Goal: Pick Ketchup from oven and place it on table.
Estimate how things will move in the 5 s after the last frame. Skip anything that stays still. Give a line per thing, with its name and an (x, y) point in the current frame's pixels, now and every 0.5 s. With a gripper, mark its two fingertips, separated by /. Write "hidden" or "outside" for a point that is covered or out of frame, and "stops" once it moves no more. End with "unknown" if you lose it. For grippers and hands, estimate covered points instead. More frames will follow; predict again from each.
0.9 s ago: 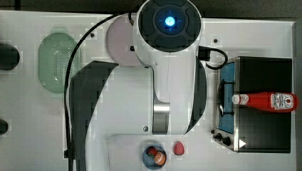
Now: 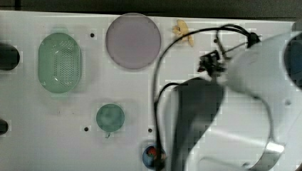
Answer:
red ketchup bottle: hidden (268, 102) (268, 102) (266, 102) (265, 103) (258, 89) (221, 64) hidden hidden (154, 96) hidden
gripper: (223, 100)/(210, 71) (274, 114)/(269, 85) (300, 112)/(301, 84) (280, 122)/(282, 98) (277, 111)/(279, 93) (280, 101)/(280, 80) (235, 65)/(229, 41) (164, 68)/(152, 51) (160, 94)/(151, 82) (164, 92)/(155, 80) (165, 99)/(153, 84)

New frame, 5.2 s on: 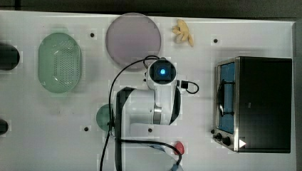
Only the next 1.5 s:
gripper: (165, 96)/(152, 80) (179, 60)/(161, 34) (180, 63)/(160, 36) (176, 70)/(157, 44)

